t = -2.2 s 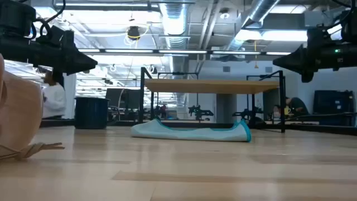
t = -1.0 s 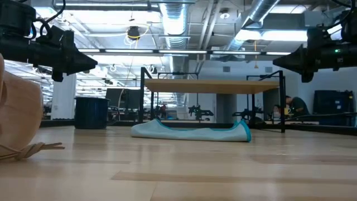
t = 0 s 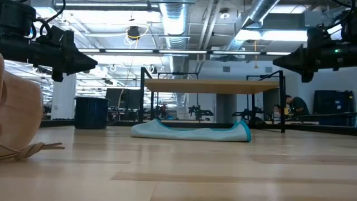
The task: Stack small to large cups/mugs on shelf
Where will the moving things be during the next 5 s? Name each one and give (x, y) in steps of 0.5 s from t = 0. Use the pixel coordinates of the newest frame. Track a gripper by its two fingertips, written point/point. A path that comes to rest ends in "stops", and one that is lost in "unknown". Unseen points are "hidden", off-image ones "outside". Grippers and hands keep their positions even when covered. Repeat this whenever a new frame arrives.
robot's left gripper: (96, 68)/(97, 65) (96, 68)/(97, 65) (96, 68)/(97, 65) (96, 68)/(97, 65) (95, 68)/(97, 65) (96, 68)/(98, 65) (97, 65)/(99, 62) (97, 63)/(98, 60) (97, 66)/(99, 58) (97, 58)/(99, 48) (91, 41)/(92, 31)

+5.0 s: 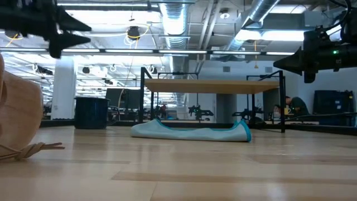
wooden cup: (8, 113) (8, 113) (8, 113) (8, 113) (8, 113) (8, 113) (8, 113) (8, 113) (8, 113) (8, 114) (68, 82)
robot's left gripper: (91, 41)/(92, 31) (91, 38)/(91, 26) (78, 31)/(78, 20) (64, 30)/(61, 18) (26, 47)/(19, 34) (35, 55)/(30, 39) outside outside outside outside (57, 117)/(58, 117)

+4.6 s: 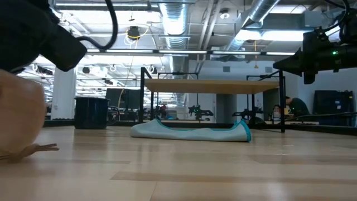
wooden cup: (8, 114) (83, 74) (158, 34) (158, 32) (158, 31) (160, 48) (162, 64) (163, 67) stops
robot's left gripper: outside (79, 113)/(80, 112) (147, 54)/(148, 53) (161, 26)/(161, 25) (157, 38)/(157, 37) (165, 50)/(166, 49) (162, 70)/(162, 70) (161, 71)/(161, 70) stops

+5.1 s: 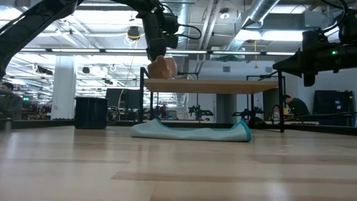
robot's left gripper: (159, 74)/(159, 74) (160, 75)/(160, 75) (160, 76)/(160, 76) (168, 74)/(169, 74) (168, 74)/(168, 74) (169, 73)/(169, 74) (168, 74)/(169, 74) (167, 74)/(168, 74) (167, 74)/(168, 74) (166, 71)/(167, 71) (169, 51)/(171, 50)

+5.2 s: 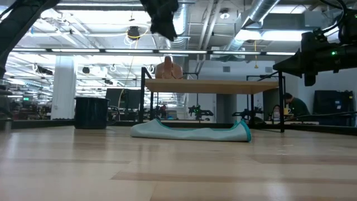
robot's left gripper: (173, 41)/(176, 38) (178, 13)/(180, 8) outside outside (119, 7)/(119, 7) (105, 24)/(105, 23) (105, 29)/(105, 28) (104, 29)/(105, 27) (104, 32)/(106, 24) (97, 53)/(100, 48) (96, 66)/(98, 64)

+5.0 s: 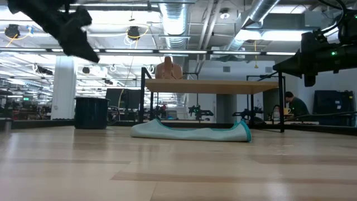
dark blue mug: (93, 113) (93, 113) (92, 113) (87, 113) (77, 113) (80, 97) (109, 83) (146, 71) (184, 59) (200, 78) (215, 99)
robot's left gripper: (98, 63)/(100, 61) (93, 85)/(94, 84) (84, 99)/(84, 100) (80, 109)/(79, 110) (77, 110)/(77, 110) (83, 94)/(83, 94) (111, 40)/(111, 40) (141, 19)/(141, 19) (183, 46)/(183, 45) (221, 71)/(221, 71) (221, 89)/(221, 89)

